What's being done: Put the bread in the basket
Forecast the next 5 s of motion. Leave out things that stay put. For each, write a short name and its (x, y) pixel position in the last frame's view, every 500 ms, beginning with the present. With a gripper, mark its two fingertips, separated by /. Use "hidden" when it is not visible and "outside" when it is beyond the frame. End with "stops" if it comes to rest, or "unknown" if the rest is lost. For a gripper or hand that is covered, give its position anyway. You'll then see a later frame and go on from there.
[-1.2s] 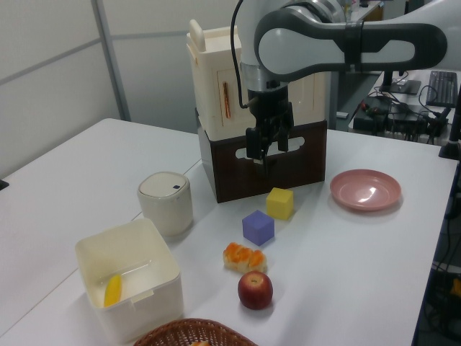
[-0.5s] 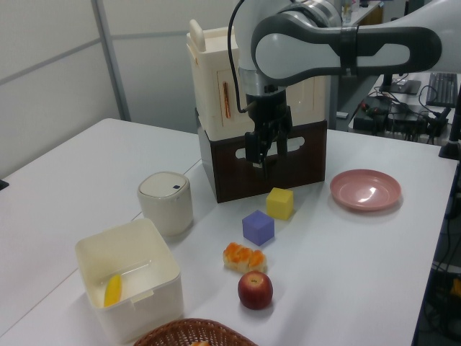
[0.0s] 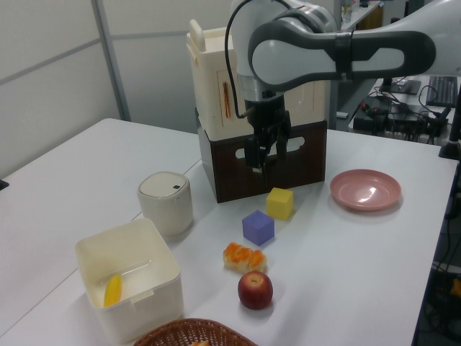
orange-topped bread: (245, 259) (245, 259) (245, 259) (245, 259) (245, 259) (245, 259) (245, 258) (246, 254) (248, 257) (241, 293) (231, 329)
gripper: (281, 159)/(262, 179) (280, 170)/(261, 191) (270, 194)/(249, 214) (262, 228)/(242, 250) (259, 244)/(239, 266) (258, 251)/(238, 273) (254, 259)/(242, 272) (257, 250)/(247, 261) (258, 255)/(249, 269) (250, 284)/(242, 303) (236, 336)/outside

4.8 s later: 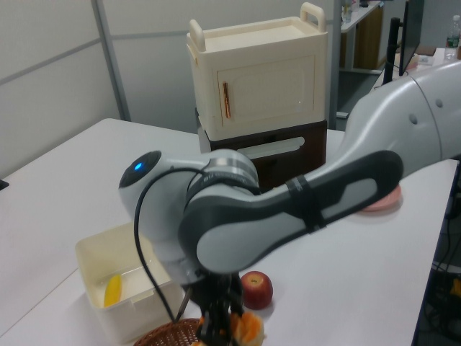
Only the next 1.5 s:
gripper: (242, 323)/outside outside (215, 286)/(195, 326) (241, 208)/(221, 236)

